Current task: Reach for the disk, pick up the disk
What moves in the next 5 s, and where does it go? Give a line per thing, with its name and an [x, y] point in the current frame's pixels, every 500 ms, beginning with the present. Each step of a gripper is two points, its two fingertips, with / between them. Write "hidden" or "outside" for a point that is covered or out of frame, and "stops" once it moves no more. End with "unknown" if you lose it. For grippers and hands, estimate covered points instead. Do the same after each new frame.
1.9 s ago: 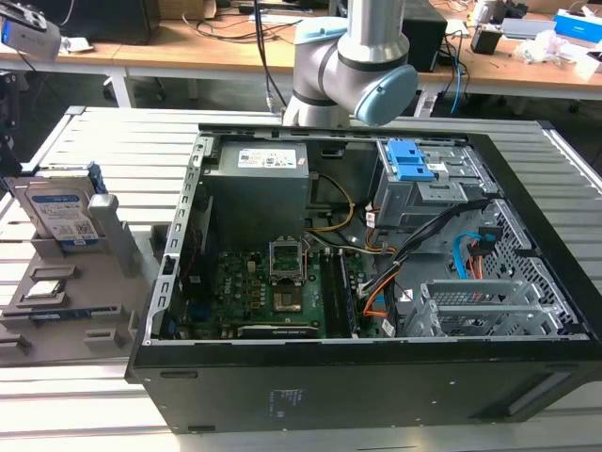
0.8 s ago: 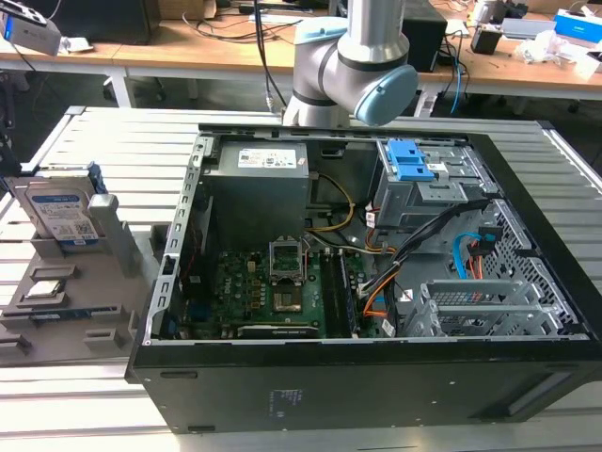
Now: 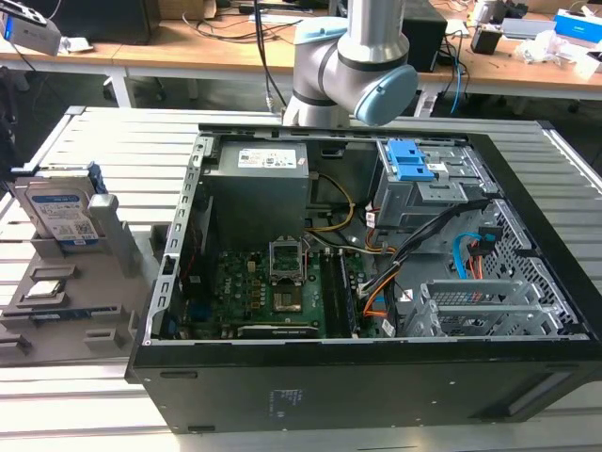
gripper: [10, 165]/[3, 176] [13, 159]/outside [17, 152]/[1, 177] [25, 144]/[9, 167] [30, 150]/[15, 173] [34, 146]/[20, 168] [32, 151]/[18, 173] [33, 158]/[20, 181] [37, 167]/[24, 189] [40, 173]/[27, 196] [42, 179]/[29, 201]

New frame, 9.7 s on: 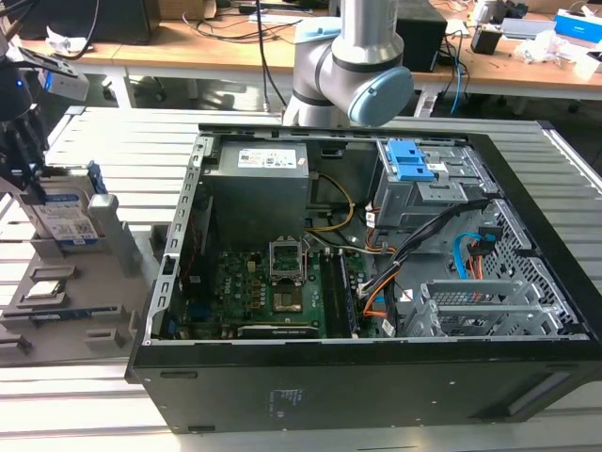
hard disk in blue caddy: [69, 208] [67, 206] [65, 203] [63, 201] [62, 198] [60, 195] [58, 192] [55, 190] [53, 187] [52, 184] [50, 180]
gripper: [42, 185]/[34, 199] [40, 184]/[33, 197] [39, 181]/[31, 195] [37, 178]/[29, 192] [35, 175]/[26, 188] [33, 172]/[24, 185] [30, 168]/[21, 181] [27, 163]/[18, 176] [24, 159]/[15, 172] [22, 156]/[13, 169] [19, 152]/[10, 165]

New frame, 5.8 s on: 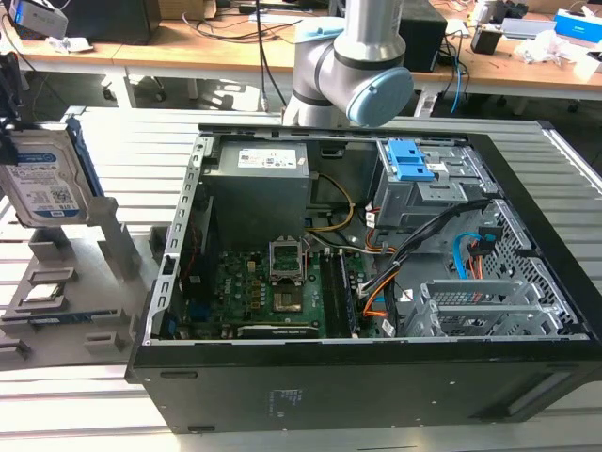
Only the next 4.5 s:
hard disk in blue caddy: [46, 174] [44, 171] [42, 168] [40, 164] [38, 160] [36, 155] [33, 149] [28, 141] [22, 131] [17, 121]
gripper: [15, 146]/[5, 159] [13, 142]/[2, 155] [10, 138]/outside [8, 134]/outside [5, 129]/outside [1, 123]/outside outside outside outside outside

